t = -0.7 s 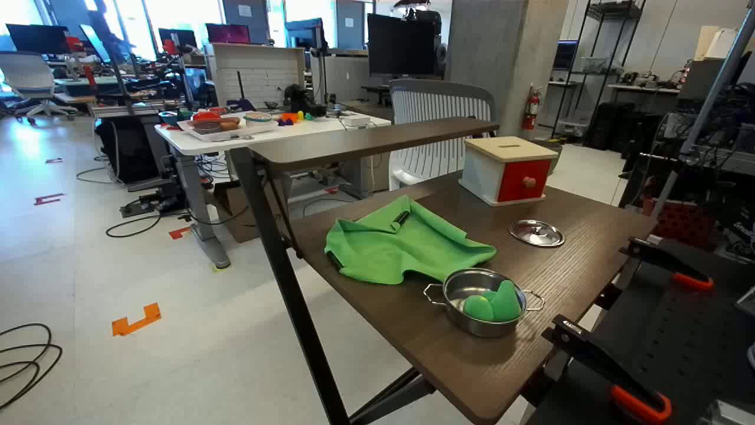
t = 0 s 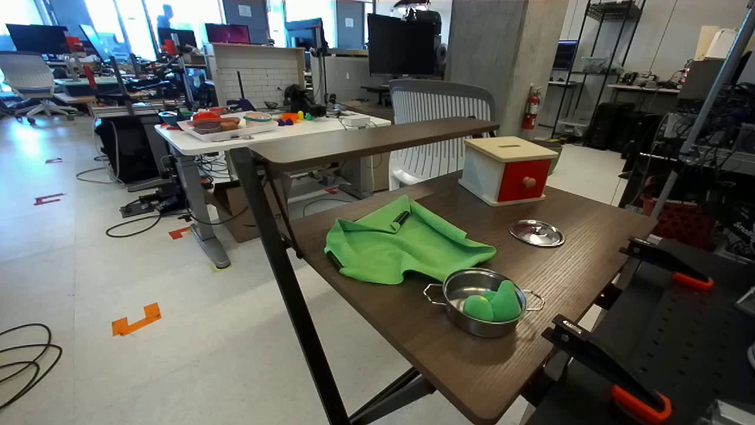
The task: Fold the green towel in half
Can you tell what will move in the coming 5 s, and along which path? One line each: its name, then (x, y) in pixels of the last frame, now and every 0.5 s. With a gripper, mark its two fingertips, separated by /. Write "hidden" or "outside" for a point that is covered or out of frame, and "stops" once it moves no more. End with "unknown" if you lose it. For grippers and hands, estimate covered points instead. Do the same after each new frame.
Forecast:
gripper: outside outside (495, 42)/(456, 35) (446, 129)/(404, 139) (405, 181)/(361, 197) (391, 226)/(348, 247) (374, 243)/(331, 264) (361, 249)/(317, 270) (357, 258)/(323, 276) (342, 270)/(334, 275) (332, 267)/(331, 267)

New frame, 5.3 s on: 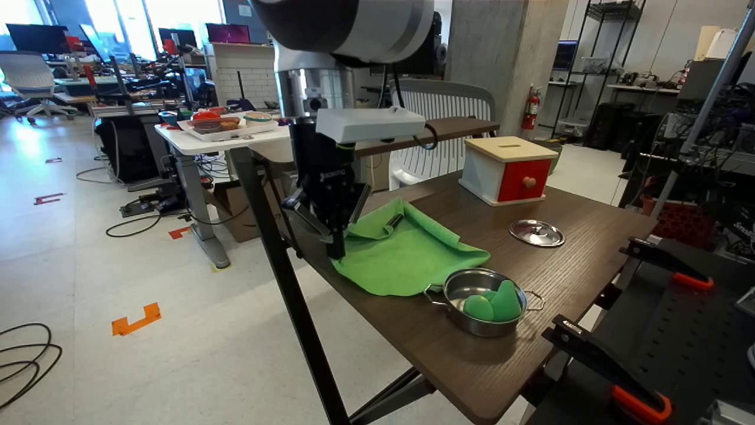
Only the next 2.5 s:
green towel: (401, 251) (416, 235) (425, 226) (429, 230) (428, 236) (426, 237)
gripper: (338, 255)/(337, 256) (406, 209)/(405, 209) (444, 179)/(443, 179) (437, 197)/(436, 198) (440, 216)/(440, 216) (448, 206)/(433, 212)

